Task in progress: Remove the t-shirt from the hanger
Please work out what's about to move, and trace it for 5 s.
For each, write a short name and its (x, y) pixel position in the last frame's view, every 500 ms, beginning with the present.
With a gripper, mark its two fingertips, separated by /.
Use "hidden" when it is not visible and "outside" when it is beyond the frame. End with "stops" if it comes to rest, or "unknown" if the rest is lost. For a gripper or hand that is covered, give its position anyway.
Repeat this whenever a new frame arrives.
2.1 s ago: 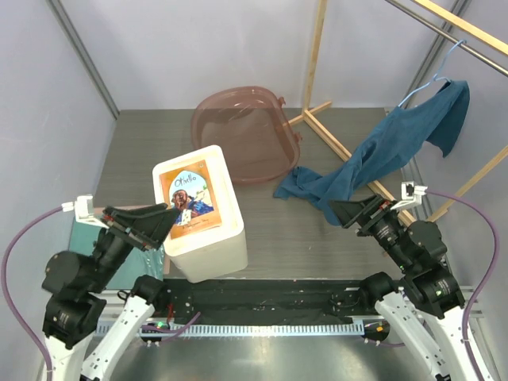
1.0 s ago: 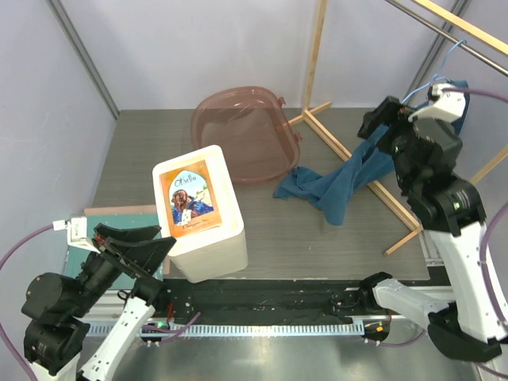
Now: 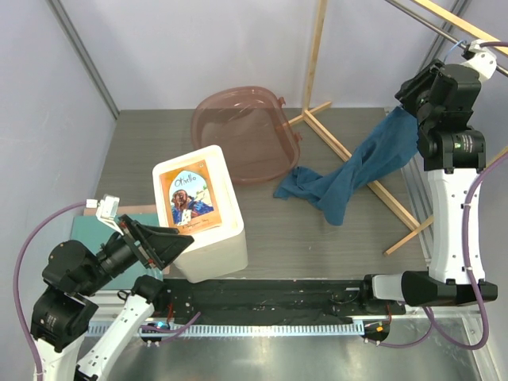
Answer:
blue t-shirt: (383, 152) (368, 153) (369, 138) (373, 129) (365, 126) (356, 145) (343, 170) (340, 168) (337, 169) (335, 174) (333, 188)
light blue wire hanger: (431, 90) (422, 85) (421, 79) (418, 69) (408, 69) (386, 96) (363, 126) (359, 130) (358, 132) (358, 138) (363, 148)
robot's left gripper: (179, 229)/(193, 235) (179, 229)/(193, 235) (179, 230)/(193, 236) (178, 231)/(192, 237) (179, 231)/(193, 237) (205, 211)/(215, 211) (295, 196)/(310, 206) (332, 217)/(358, 240) (330, 212)/(349, 229) (330, 224)/(331, 225) (317, 239)/(318, 239)
robot's right gripper: (405, 84)/(417, 93) (408, 88)/(409, 90) (411, 89)/(412, 89) (407, 79)/(408, 80) (401, 73)/(402, 74) (382, 105)/(383, 106) (362, 130)/(363, 130) (356, 135)/(357, 135) (355, 136)/(356, 137) (356, 140)/(357, 141) (364, 145)/(364, 145)

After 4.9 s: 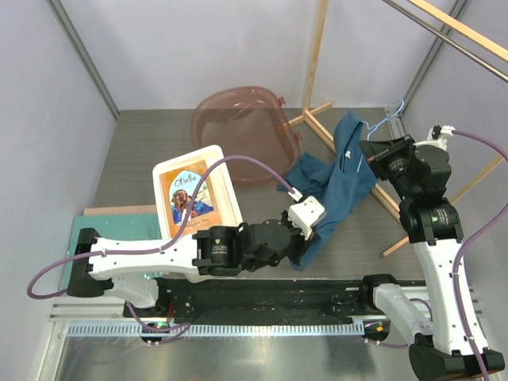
blue t-shirt: (333, 187) (332, 194) (333, 193) (333, 195) (332, 196) (328, 199) (324, 201) (321, 206) stops
light blue wire hanger: (361, 147) (374, 157) (372, 157) (370, 155) (367, 158) (361, 169) (355, 173) (354, 185) (354, 195) (353, 214) (356, 182)
robot's left gripper: (318, 236)/(319, 237) (299, 255)/(300, 256) (296, 241)/(313, 261) (320, 208)/(346, 233) (324, 232)/(324, 233) (305, 244)/(305, 244) (319, 216)/(320, 217) (312, 206)/(313, 206) (313, 210)/(314, 210) (309, 215)/(309, 215) (304, 231)/(305, 231)
robot's right gripper: (362, 144)/(363, 144) (384, 148)/(384, 149) (379, 148)/(379, 149) (374, 146)/(374, 147) (375, 147)/(376, 148) (369, 149)/(369, 150) (362, 155)/(362, 156) (360, 173)/(360, 174) (363, 184)/(363, 185) (358, 213)/(358, 214) (362, 176)/(363, 177)

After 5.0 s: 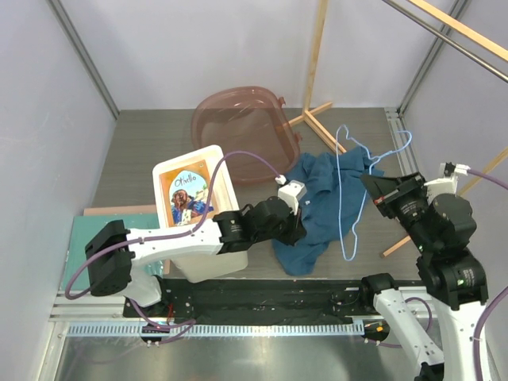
blue t-shirt: (322, 206) (323, 207) (325, 206) (324, 208) (325, 208) (325, 208) (325, 208) (325, 208) (325, 208) (324, 208) (299, 218)
light blue wire hanger: (356, 180) (353, 132) (381, 97) (373, 95) (383, 82) (393, 72) (398, 65) (408, 71) (414, 87) (419, 95) (422, 93)
robot's left gripper: (304, 231)/(305, 231) (303, 241)/(303, 241) (308, 233)/(309, 234) (307, 229)/(308, 230) (307, 231)/(308, 231) (307, 231)/(308, 231) (305, 231)/(306, 232) (304, 231)/(305, 232) (307, 229)/(308, 229) (307, 228)/(308, 228) (309, 211)/(310, 211)
robot's right gripper: (362, 176)/(363, 177) (355, 138)/(355, 138) (383, 114)/(383, 115) (375, 112)/(376, 112) (385, 99)/(386, 99) (395, 87)/(396, 88) (400, 77)/(400, 77) (408, 73)/(409, 74) (396, 79)/(413, 99) (396, 106)/(422, 127) (368, 130)/(397, 140)

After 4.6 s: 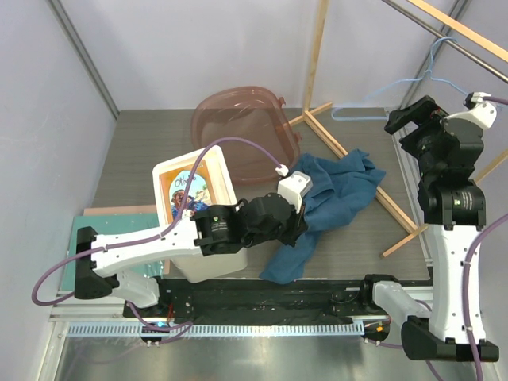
blue t-shirt: (324, 208) (293, 221) (263, 233) (266, 229) (281, 230) (301, 233) (308, 227) (315, 201) (306, 141) (271, 111) (259, 146)
light blue wire hanger: (420, 96) (423, 93) (426, 89) (417, 103) (416, 89) (414, 102) (415, 107) (419, 105) (419, 96) (415, 99) (414, 95)
robot's left gripper: (306, 226)/(307, 227) (308, 202)/(308, 203) (285, 162)/(286, 162) (297, 158)/(298, 158) (320, 150)/(321, 150) (345, 145)/(346, 146) (339, 143)/(340, 144) (259, 163)/(283, 181) (212, 203)/(223, 218) (213, 223)/(223, 235) (214, 228)/(227, 240)
robot's right gripper: (395, 113)/(423, 133) (345, 139)/(368, 143) (286, 192)/(291, 172) (271, 235)/(268, 213) (285, 246)/(279, 218) (292, 251)/(285, 222) (289, 231)/(289, 224) (301, 198)/(302, 197) (289, 117)/(291, 117) (246, 75)/(248, 74) (244, 142)/(248, 141)

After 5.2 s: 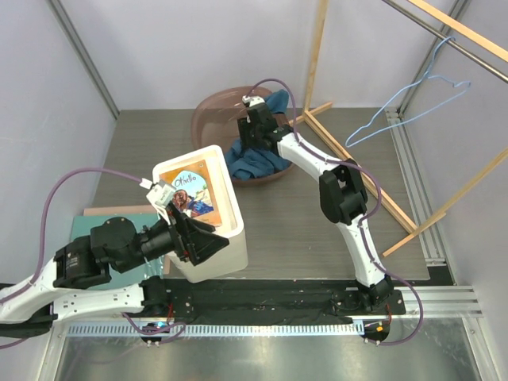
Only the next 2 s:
robot's left gripper: (216, 229)/(230, 239) (226, 228)/(240, 238) (238, 229)/(251, 239) (236, 235)/(246, 246) (240, 241)/(249, 252)
robot's right gripper: (241, 144)/(254, 141) (246, 148)/(267, 143) (255, 159)/(280, 153) (281, 193)/(306, 192) (291, 215)/(309, 218)

